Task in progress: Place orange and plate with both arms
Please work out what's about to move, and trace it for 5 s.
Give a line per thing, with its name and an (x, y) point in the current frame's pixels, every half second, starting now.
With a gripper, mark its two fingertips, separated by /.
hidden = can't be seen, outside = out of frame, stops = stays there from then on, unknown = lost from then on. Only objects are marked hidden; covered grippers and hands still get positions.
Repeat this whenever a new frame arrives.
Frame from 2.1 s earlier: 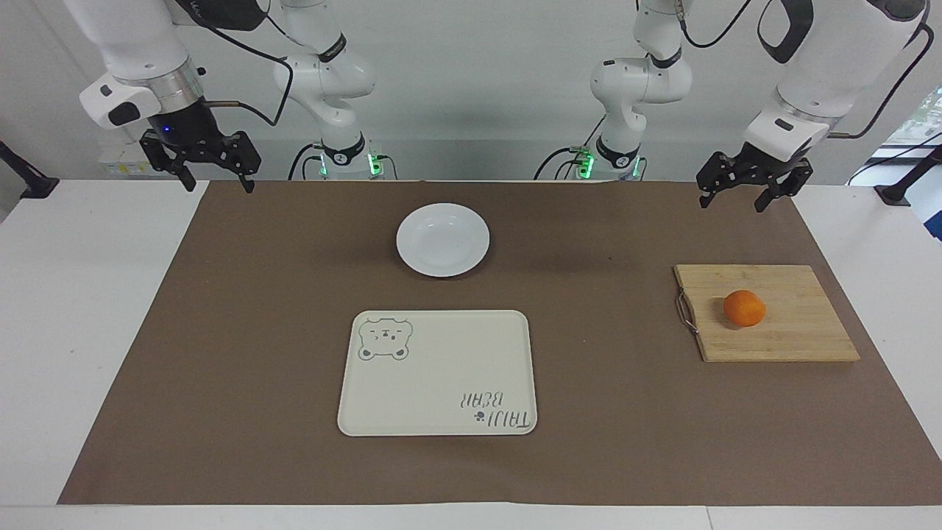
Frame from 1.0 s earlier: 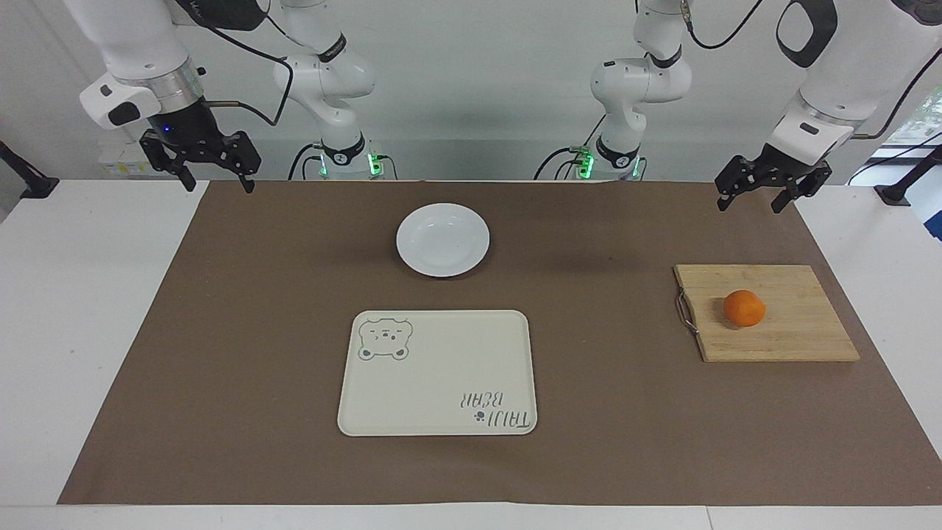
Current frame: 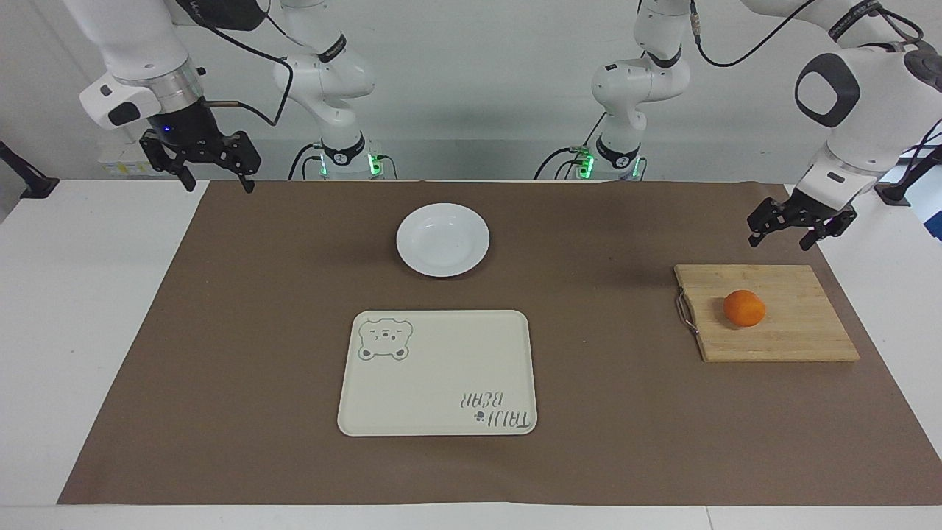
orange: (743, 308) (743, 308) (743, 308) (743, 308) (744, 308) (751, 301) (763, 270) (760, 229) (725, 217) (635, 223) (556, 229)
robot's left gripper: (757, 243)/(804, 245) (751, 273)/(796, 275) (740, 299)/(783, 301) (729, 311)/(770, 313) (725, 313)/(758, 314) (732, 310)/(763, 309) (741, 276)/(775, 274) (745, 223)/(782, 221) (697, 227)/(735, 223) (612, 231)/(648, 225) (535, 237)/(569, 231)

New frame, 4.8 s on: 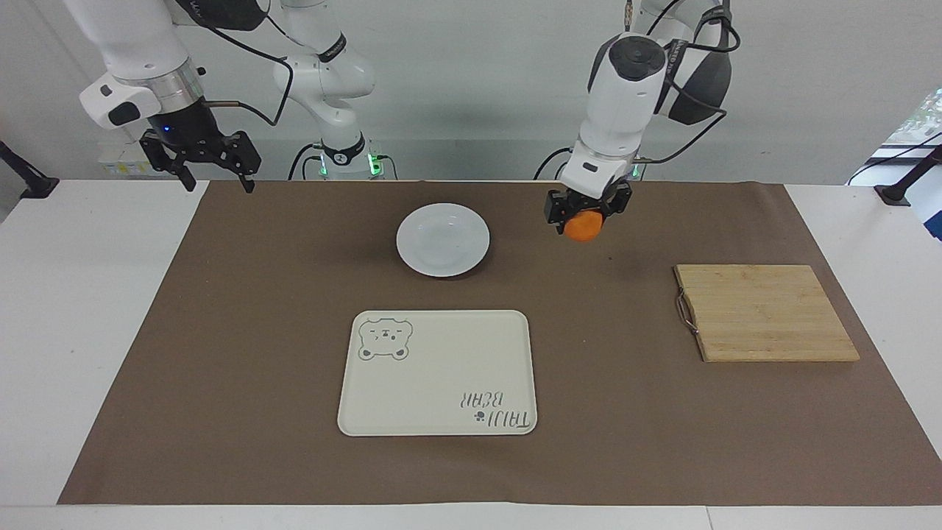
orange: (583, 224) (519, 235) (474, 231) (452, 236) (443, 234) stops
robot's left gripper: (562, 233)/(597, 227) (498, 246)/(530, 240) (453, 242)/(483, 237) (435, 247)/(462, 242) (422, 244)/(455, 237) (459, 245)/(496, 237) (548, 272)/(590, 266) (634, 264)/(681, 263) (702, 229)/(752, 232) (710, 214)/(761, 216) (710, 213)/(761, 216)
robot's right gripper: (194, 187)/(248, 189) (194, 187)/(248, 189) (194, 187)/(248, 189) (194, 187)/(248, 189) (194, 187)/(248, 189) (189, 185)/(243, 187) (241, 196)/(293, 191) (303, 221)/(345, 206) (346, 238)/(378, 219) (374, 243)/(400, 225) (384, 247)/(407, 229)

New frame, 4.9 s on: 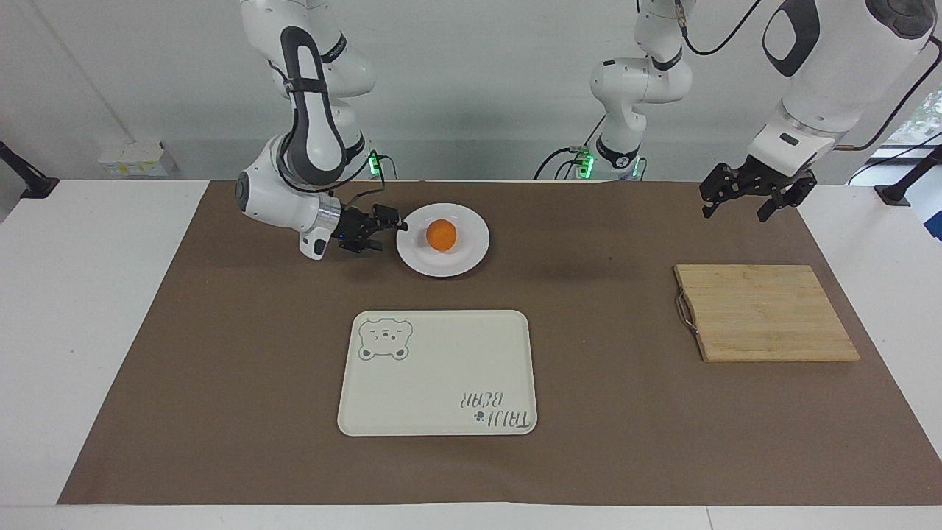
orange: (442, 234) (442, 234) (442, 234) (449, 236) (470, 243) (481, 242) (485, 253) (486, 283) (484, 322) (473, 365) (473, 370)
white plate: (443, 239) (443, 239) (444, 239) (447, 239) (451, 242) (459, 244) (462, 255) (461, 282) (458, 321) (448, 361) (448, 365)
robot's right gripper: (383, 247)/(406, 228) (392, 246)/(414, 231) (400, 244)/(420, 230) (410, 240)/(416, 236) (416, 240)/(417, 239) (423, 242)/(424, 241) (424, 252)/(425, 251) (421, 274)/(422, 274) (417, 305)/(418, 305) (406, 345)/(407, 345) (408, 348)/(410, 348)

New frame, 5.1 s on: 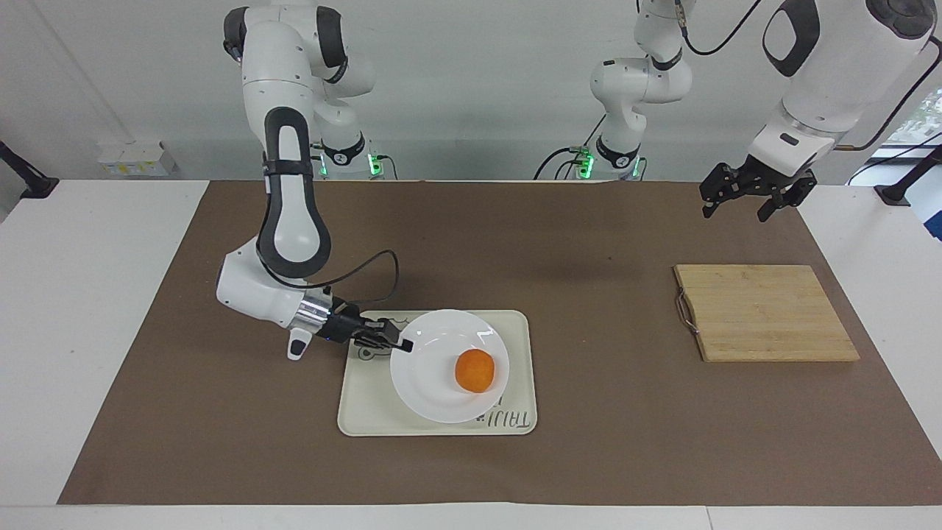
robot's right gripper: (409, 348)/(410, 348) (409, 348)/(410, 348) (407, 348)/(409, 347) (392, 351)/(409, 346) (365, 352)/(394, 341) (319, 341)/(359, 335) (271, 318)/(314, 318) (227, 287)/(273, 289) (206, 225)/(255, 227) (191, 176)/(243, 179) (195, 169)/(248, 172)

